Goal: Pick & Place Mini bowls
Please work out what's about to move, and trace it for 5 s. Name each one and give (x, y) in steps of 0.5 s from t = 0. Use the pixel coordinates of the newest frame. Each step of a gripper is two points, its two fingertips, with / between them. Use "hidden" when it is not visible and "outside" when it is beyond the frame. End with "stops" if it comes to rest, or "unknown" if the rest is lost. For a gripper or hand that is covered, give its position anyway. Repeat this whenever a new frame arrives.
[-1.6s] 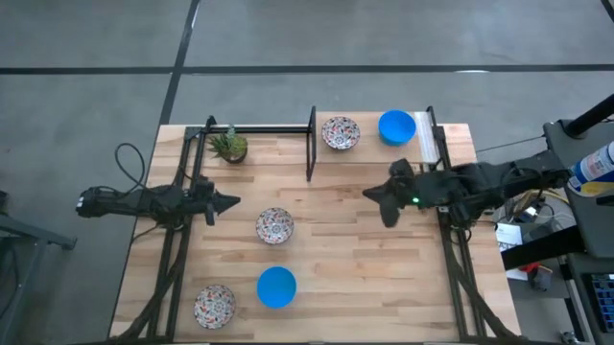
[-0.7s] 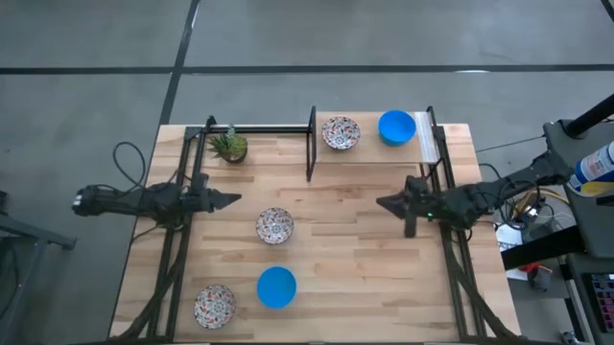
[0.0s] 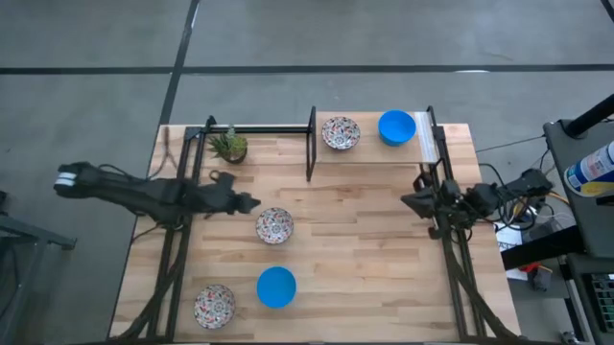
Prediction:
patterned mini bowl: (274, 226) (274, 226) (274, 226) (275, 225) (279, 215) (292, 195) (305, 170) (322, 137) (338, 125) stops
robot's left gripper: (257, 200)/(262, 200) (265, 209)/(272, 211) (264, 213)/(272, 216) (265, 215)/(271, 217) (272, 211)/(273, 211) (281, 201)/(281, 201) (294, 160)/(294, 160) (308, 121)/(308, 121) (328, 113)/(328, 113) (329, 115)/(329, 115) (327, 118)/(327, 118)

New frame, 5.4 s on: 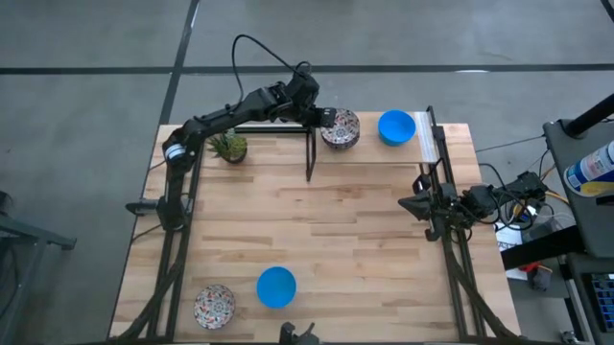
robot's left gripper: (327, 118)/(328, 118) (328, 118)/(328, 118) (329, 121)/(330, 121) (327, 121)/(330, 122) (326, 120)/(332, 120) (327, 115)/(333, 115) (323, 117)/(329, 117) (323, 120)/(329, 120) (324, 117)/(330, 118) (307, 142)/(312, 145) (271, 177)/(275, 183)

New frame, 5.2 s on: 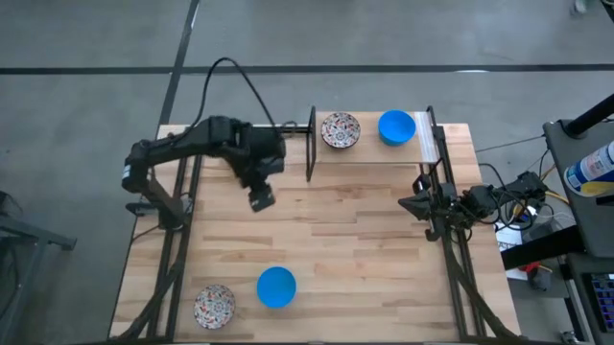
patterned mini bowl: (215, 307) (215, 307) (215, 307) (215, 307) (215, 307) (217, 305) (220, 302) (240, 279) (272, 220) (309, 157) (338, 121)
robot's left gripper: (266, 192)/(268, 198) (230, 233)/(230, 241) (211, 261)/(211, 269) (221, 280)/(220, 288) (220, 288)/(218, 296) (222, 289)/(221, 296) (223, 294)/(223, 294) (231, 274)/(231, 274) (266, 208)/(266, 208) (295, 154)/(295, 154) (323, 116)/(323, 116)

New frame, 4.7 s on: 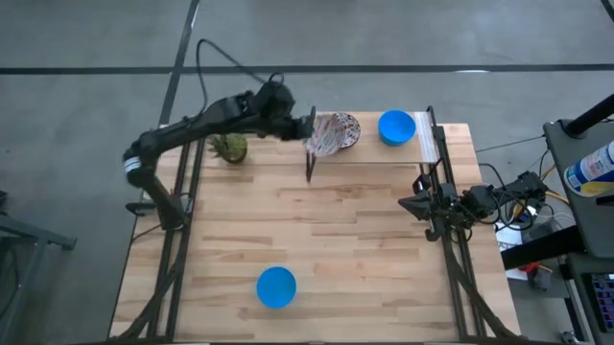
patterned mini bowl: (324, 135) (346, 112) (342, 121) (340, 125) stops
robot's left gripper: (309, 132)/(309, 132) (331, 111)/(331, 111) (324, 123)/(324, 123) (324, 122)/(325, 122) (326, 122)/(326, 122) (326, 124)/(329, 123) (326, 121)/(330, 120) (324, 120)/(329, 119) (319, 125)/(324, 125) (314, 162)/(318, 165) (308, 190)/(312, 194)

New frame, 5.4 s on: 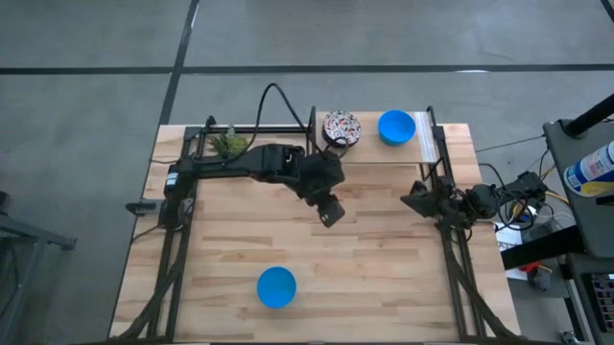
robot's left gripper: (336, 202)/(339, 207) (364, 201)/(366, 206) (347, 200)/(348, 204) (291, 200)/(289, 204) (256, 206)/(254, 211) (238, 212)/(234, 218) (233, 213)/(230, 219) (225, 213)/(221, 219) stops
robot's right gripper: (402, 199)/(402, 199) (399, 200)/(399, 200) (399, 200)/(399, 200) (384, 209)/(384, 209) (351, 225)/(351, 225) (319, 253)/(322, 252) (296, 267)/(305, 264) (294, 277)/(301, 272) (289, 279)/(296, 275) stops

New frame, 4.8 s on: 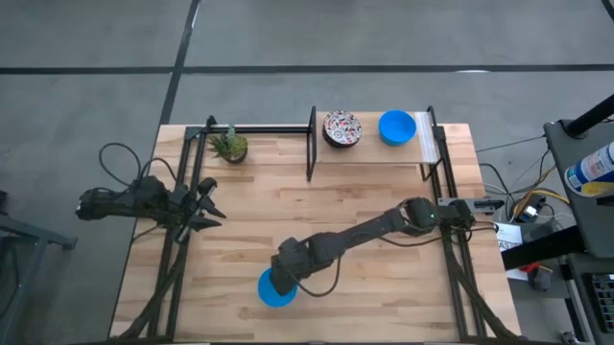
blue mini bowl: (277, 287) (278, 284) (287, 271) (315, 230) (350, 178) (382, 138) (400, 117) (397, 123) stops
robot's right gripper: (290, 277)/(294, 274) (290, 275)/(290, 275) (299, 262)/(299, 262) (328, 225)/(328, 225) (368, 164)/(368, 164) (407, 121)/(407, 121) (416, 115)/(416, 115) (413, 123)/(413, 123) (409, 123)/(417, 123) (407, 113)/(415, 113) (411, 123)/(411, 123)

